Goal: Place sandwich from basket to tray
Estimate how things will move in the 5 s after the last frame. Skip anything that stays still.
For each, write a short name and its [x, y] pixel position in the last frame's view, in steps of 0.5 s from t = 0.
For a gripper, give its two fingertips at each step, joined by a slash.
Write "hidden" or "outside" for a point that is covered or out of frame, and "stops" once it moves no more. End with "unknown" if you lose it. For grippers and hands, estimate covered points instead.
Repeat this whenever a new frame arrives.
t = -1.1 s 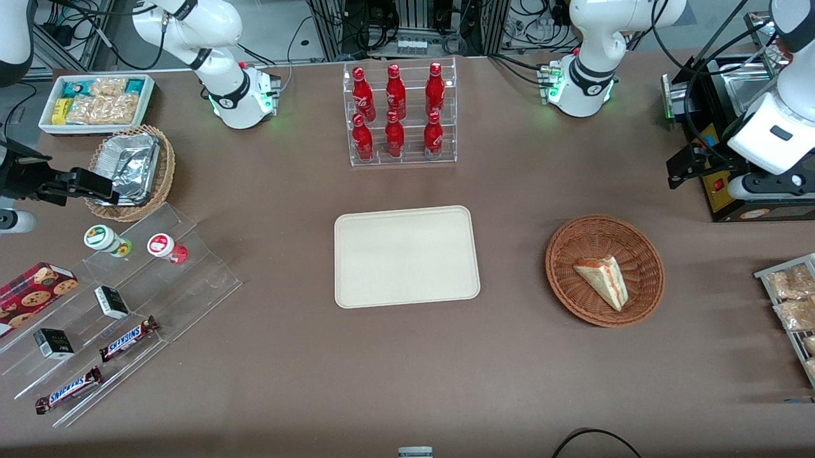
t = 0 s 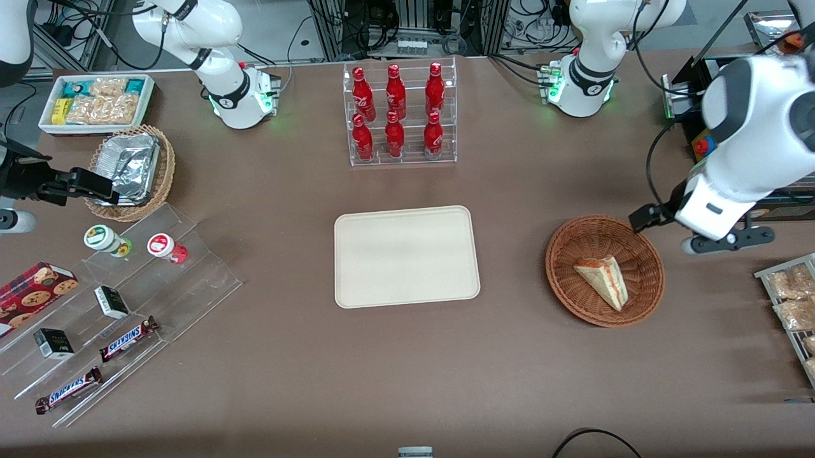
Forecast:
triangular sandwich: [604, 280] [604, 280] [604, 280] [604, 280] [604, 280] [608, 282] [563, 275] [497, 265] [434, 260] [413, 255] [408, 253]
gripper: [636, 228]/[680, 221] [617, 256]/[650, 238] [605, 272]/[633, 253] [596, 279]/[622, 260] [594, 278]/[614, 263] [603, 276]/[610, 270] [587, 266]/[592, 264] [498, 241]/[505, 240] [431, 237]/[437, 237] [410, 238]/[415, 238] [407, 237]/[413, 237]

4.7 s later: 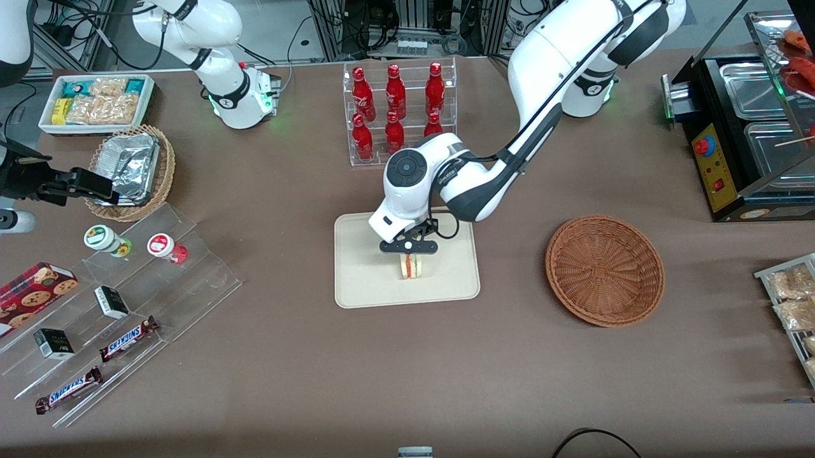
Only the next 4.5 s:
gripper: [408, 237]/[414, 237] [405, 238]/[410, 238] [392, 241]/[418, 241] [395, 236]/[434, 233] [468, 244]/[513, 232] [553, 233]/[603, 222] [604, 206]/[658, 203] [680, 190]/[736, 191] [689, 179]/[746, 180] [695, 163]/[753, 163]

